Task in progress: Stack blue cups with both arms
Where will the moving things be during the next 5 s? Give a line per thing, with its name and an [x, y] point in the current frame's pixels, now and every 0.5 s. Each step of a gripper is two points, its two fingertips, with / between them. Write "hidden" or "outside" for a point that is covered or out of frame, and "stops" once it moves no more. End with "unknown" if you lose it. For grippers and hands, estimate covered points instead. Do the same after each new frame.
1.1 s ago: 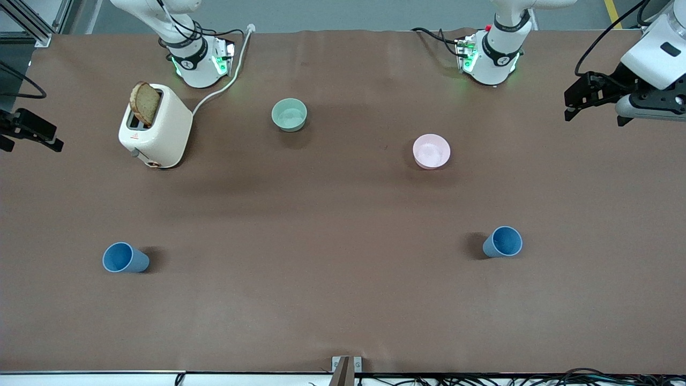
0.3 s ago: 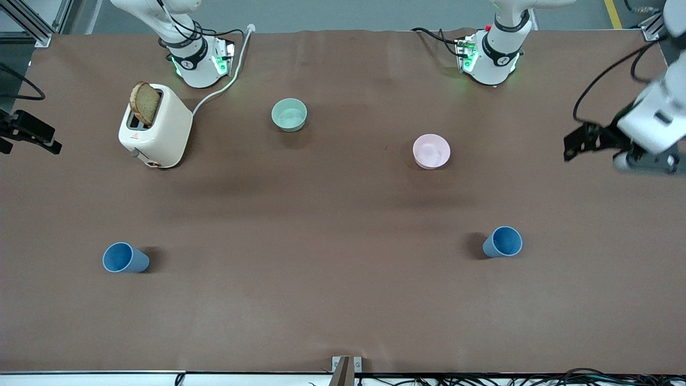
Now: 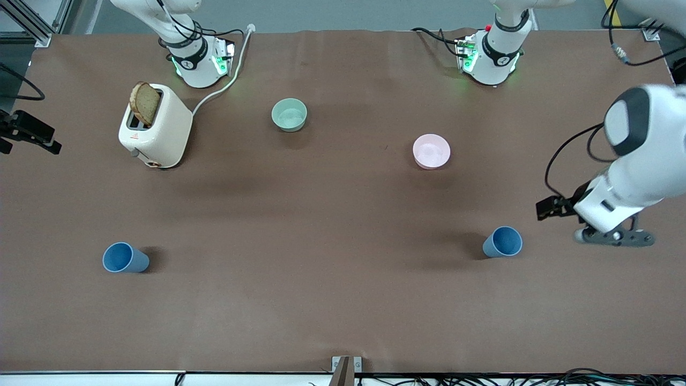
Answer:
blue cup: [503, 242] [503, 242] [502, 242] [457, 231] [402, 216] [342, 201] [353, 207] stops
blue cup: [125, 258] [125, 258] [125, 258] [125, 258] [125, 258] [125, 258] [125, 258] [164, 236] [204, 214] [295, 186] [355, 184]
robot's left gripper: [541, 216]/[579, 219] [510, 243]/[540, 245] [506, 251]/[518, 251] [480, 241]/[481, 241] [393, 211]/[394, 211] [349, 205]/[353, 204] [367, 226]/[394, 219] [463, 214]/[503, 206] [555, 173]/[603, 173] [574, 131]/[622, 132] [571, 128]/[619, 129]
robot's right gripper: [12, 150]/[58, 150] [10, 150]/[55, 150] [3, 167]/[48, 169] [19, 224]/[57, 227] [67, 256]/[98, 259] [90, 260]/[116, 262] [109, 257]/[113, 258] [102, 240]/[104, 240] [192, 214]/[194, 214] [283, 186]/[284, 186] [340, 183]/[341, 183]

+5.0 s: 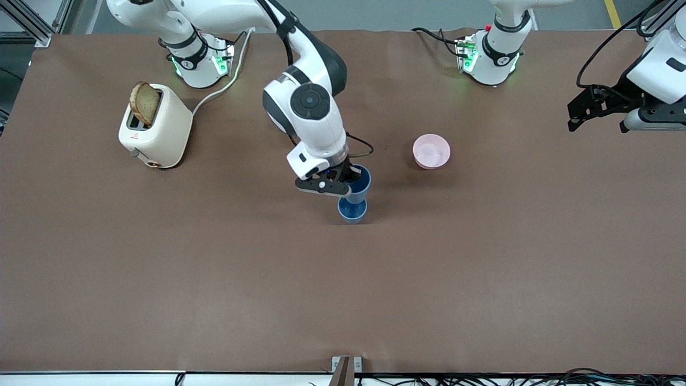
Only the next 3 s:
blue cup: [356, 184] [357, 194] [356, 197] [354, 201] stops
robot's right gripper: [340, 183]/[341, 183] [344, 194]/[345, 194] [341, 196]/[343, 196] [337, 198]/[343, 199] [314, 205]/[343, 211] [188, 208]/[224, 218] [52, 179]/[92, 189]

